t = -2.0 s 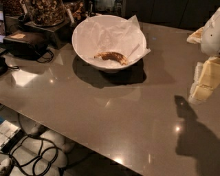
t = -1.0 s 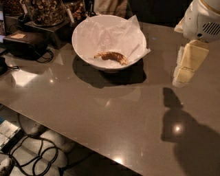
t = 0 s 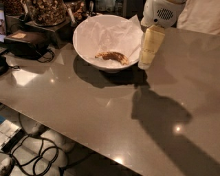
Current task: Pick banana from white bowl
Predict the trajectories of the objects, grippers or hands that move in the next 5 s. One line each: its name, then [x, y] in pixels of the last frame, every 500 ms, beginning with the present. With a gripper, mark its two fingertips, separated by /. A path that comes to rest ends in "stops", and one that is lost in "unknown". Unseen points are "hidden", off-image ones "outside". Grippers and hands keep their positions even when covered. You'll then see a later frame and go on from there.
robot gripper: [143, 68]/[141, 64] [138, 65]/[137, 61] [127, 57]/[127, 54] [124, 56]/[124, 52] [117, 53]/[118, 50] [111, 50]/[113, 47] [109, 48]/[110, 45] [109, 52]/[111, 48] [109, 56]/[112, 51] [110, 59]/[113, 52] [110, 60]/[113, 52]

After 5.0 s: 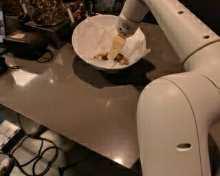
overripe brown banana: [112, 57] [112, 57] [112, 57] [112, 57] [112, 57] [112, 57] [112, 57] [112, 57] [113, 58] [112, 57] [111, 53]
robot gripper: [110, 60]/[113, 52] [110, 61]/[113, 53] [111, 62]/[113, 53] [111, 62]/[114, 53] [111, 63]/[114, 54] [111, 64]/[114, 54] [111, 64]/[114, 55] [112, 64]/[114, 55] [112, 63]/[114, 56] [112, 61]/[114, 56] [111, 56]/[113, 51]

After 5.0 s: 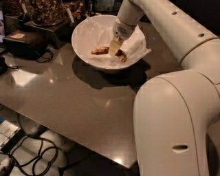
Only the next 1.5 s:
overripe brown banana: [111, 53] [110, 49] [110, 46] [110, 47]
robot gripper: [111, 56]/[113, 51] [110, 53]/[112, 48] [110, 51]/[112, 45] [110, 52]/[112, 46]

